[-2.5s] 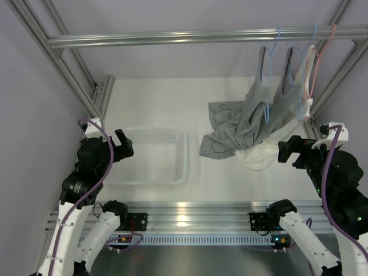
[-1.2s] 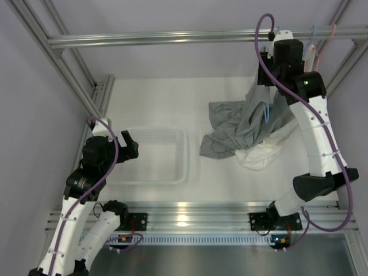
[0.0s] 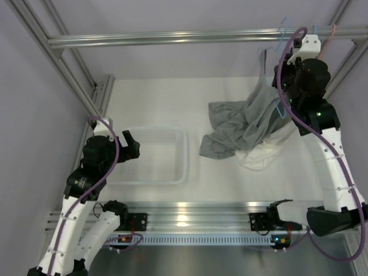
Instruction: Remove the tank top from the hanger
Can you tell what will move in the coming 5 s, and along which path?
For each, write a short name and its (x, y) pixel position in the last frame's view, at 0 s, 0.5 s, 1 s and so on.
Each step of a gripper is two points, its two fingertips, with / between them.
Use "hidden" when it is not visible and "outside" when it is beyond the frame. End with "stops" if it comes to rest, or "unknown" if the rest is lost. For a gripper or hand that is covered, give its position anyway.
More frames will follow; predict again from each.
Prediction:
blue wire hanger: (275, 69) (275, 70) (281, 110) (276, 129) (274, 130) (272, 130) (270, 131) (266, 132) (262, 129) (260, 113) (242, 104)
gray tank top: (246, 121) (246, 120) (248, 128) (244, 141) (241, 143) (241, 142) (241, 139) (240, 136) (237, 138) (237, 147) (236, 154)
robot's left gripper: (117, 148)/(138, 144) (118, 148)/(139, 144) (157, 125)/(175, 125) (238, 109)/(255, 121) (241, 94)/(254, 102) (241, 96)/(250, 101) (243, 96)/(243, 96) (231, 85)/(231, 85) (226, 83)/(226, 83) (249, 120)/(249, 120) (242, 136)/(242, 136)
robot's right gripper: (276, 67)/(276, 67) (273, 65)/(273, 65) (284, 106)/(284, 106) (281, 134)/(282, 134) (279, 137)/(279, 137) (278, 135)/(278, 135) (278, 136)/(278, 136) (270, 145)/(270, 145) (269, 154)/(269, 154) (262, 133)/(262, 133) (246, 122)/(246, 122)

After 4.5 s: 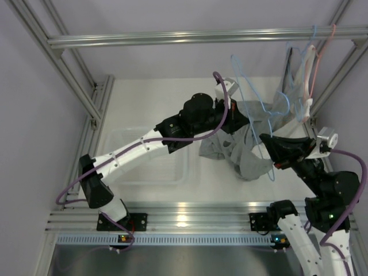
blue wire hanger: (260, 113) (242, 104) (237, 106) (278, 99) (278, 112) (270, 85) (277, 77) (268, 75) (260, 74) (260, 74) (255, 74)
gray tank top: (237, 147) (236, 154) (228, 158) (229, 157) (226, 161) stops
robot's left gripper: (249, 120)/(249, 120) (242, 136)/(242, 136) (246, 148)/(246, 148) (224, 148)/(224, 148) (197, 142)/(217, 148) (164, 143)/(186, 149) (160, 151)/(181, 158) (158, 151)/(180, 158) (165, 151)/(186, 158) (188, 148)/(208, 157) (221, 163)/(237, 173)
robot's right gripper: (262, 133)/(262, 133) (246, 122)/(246, 122) (243, 116)/(243, 116) (281, 113)/(282, 113) (275, 111)/(276, 111) (266, 82)/(266, 82) (274, 71)/(274, 71) (259, 70)/(259, 70) (245, 76)/(267, 77) (269, 111)/(294, 114) (292, 126)/(320, 130)

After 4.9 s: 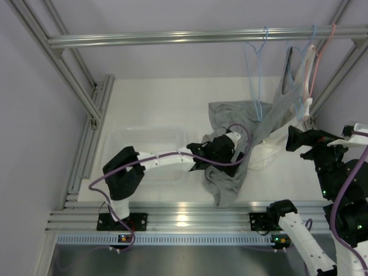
gray tank top: (226, 160) (226, 162) (217, 154) (197, 110) (157, 109) (151, 131) (147, 154) (145, 161) stops
robot's left gripper: (220, 161)/(237, 171) (229, 177)/(230, 178) (219, 142)/(220, 142) (192, 68)/(193, 68) (141, 79)/(142, 79) (139, 130)/(139, 129) (137, 148)/(138, 147) (133, 151)/(151, 139) (126, 137)/(149, 135) (118, 151)/(141, 149) (118, 150)/(141, 148)
robot's right gripper: (292, 125)/(319, 129) (290, 128)/(319, 131) (286, 126)/(313, 128) (283, 122)/(311, 123) (281, 120)/(308, 121) (276, 119)/(302, 119) (273, 119)/(299, 118) (273, 106)/(300, 105) (288, 60)/(318, 60) (286, 68)/(311, 67) (293, 73)/(300, 72)

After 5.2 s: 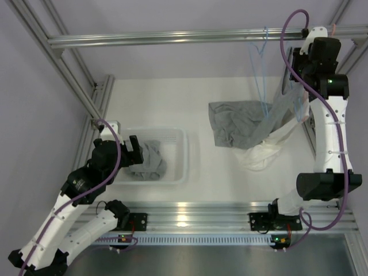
blue wire hanger: (299, 74) (295, 75) (291, 72) (295, 87) (302, 116) (290, 133) (275, 129) (267, 120) (253, 116) (250, 119) (247, 122)
gray tank top: (257, 115) (256, 115) (254, 113) (255, 116) (261, 131) (260, 151) (253, 151) (247, 142) (235, 132) (233, 131) (230, 130)
robot's left gripper: (118, 150)/(141, 148) (118, 150)/(141, 148) (119, 150)/(141, 148) (119, 150)/(141, 148) (154, 134)/(172, 139) (226, 112)/(233, 135) (230, 101)/(240, 111) (229, 99)/(229, 99) (209, 89)/(209, 89) (201, 87)/(201, 87) (186, 80)/(186, 80)
robot's right gripper: (293, 71)/(299, 70) (294, 69)/(294, 69) (289, 63)/(289, 63) (293, 74)/(293, 74) (306, 115)/(306, 115) (304, 149)/(305, 149) (275, 124)/(275, 124) (273, 123)/(273, 123) (265, 124)/(265, 124) (262, 127)/(262, 127) (260, 134)/(260, 134)

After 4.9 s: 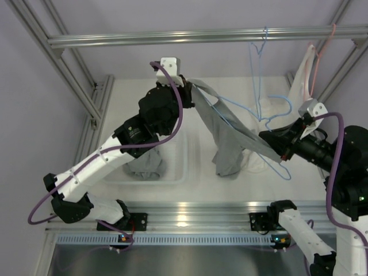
blue wire hanger: (247, 122) (244, 120) (246, 121) (239, 116) (232, 98) (233, 85) (247, 84) (246, 88) (244, 80) (242, 74) (239, 75)
gray tank top: (230, 130) (226, 127) (224, 129) (220, 139) (219, 152) (218, 156) stops
robot's left gripper: (189, 82)/(189, 82) (193, 69)/(193, 69) (195, 72)/(195, 72) (209, 84)/(209, 84) (217, 118)/(217, 118) (227, 132)/(227, 132) (207, 141)/(223, 144) (178, 127)/(198, 132) (150, 133)/(172, 137) (137, 141)/(159, 145) (139, 146)/(161, 151)
robot's right gripper: (259, 132)/(260, 132) (255, 132)/(255, 132) (256, 133)/(256, 133) (250, 132)/(250, 132) (239, 109)/(239, 109) (224, 97)/(225, 97) (254, 78)/(254, 78) (254, 97)/(254, 97) (247, 77)/(247, 77) (239, 60)/(239, 60) (234, 73)/(234, 73)

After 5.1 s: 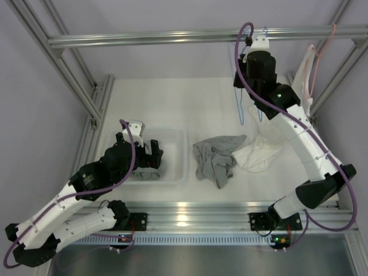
blue wire hanger: (239, 76) (240, 75) (243, 75) (249, 72) (248, 70) (240, 72) (236, 74) stops
gray tank top: (217, 158) (217, 158) (217, 158) (217, 158) (217, 158) (217, 158) (217, 158) (217, 158) (217, 160) (212, 149) (205, 126)
robot's left gripper: (140, 146)/(162, 151) (139, 146)/(161, 152) (138, 147)/(160, 152) (138, 148)/(160, 153) (139, 149)/(160, 154) (140, 149)/(161, 155) (154, 146)/(175, 153) (204, 151)/(222, 163) (215, 163)/(219, 165) (203, 147)/(205, 148) (176, 107)/(179, 107)
robot's right gripper: (237, 73)/(237, 73) (238, 73)/(238, 73) (242, 70)/(242, 70) (248, 65)/(248, 65) (242, 63)/(242, 63) (236, 71)/(236, 71) (229, 77)/(254, 74) (283, 115)/(309, 107) (278, 140)/(301, 124) (274, 137)/(297, 122) (273, 135)/(297, 121)

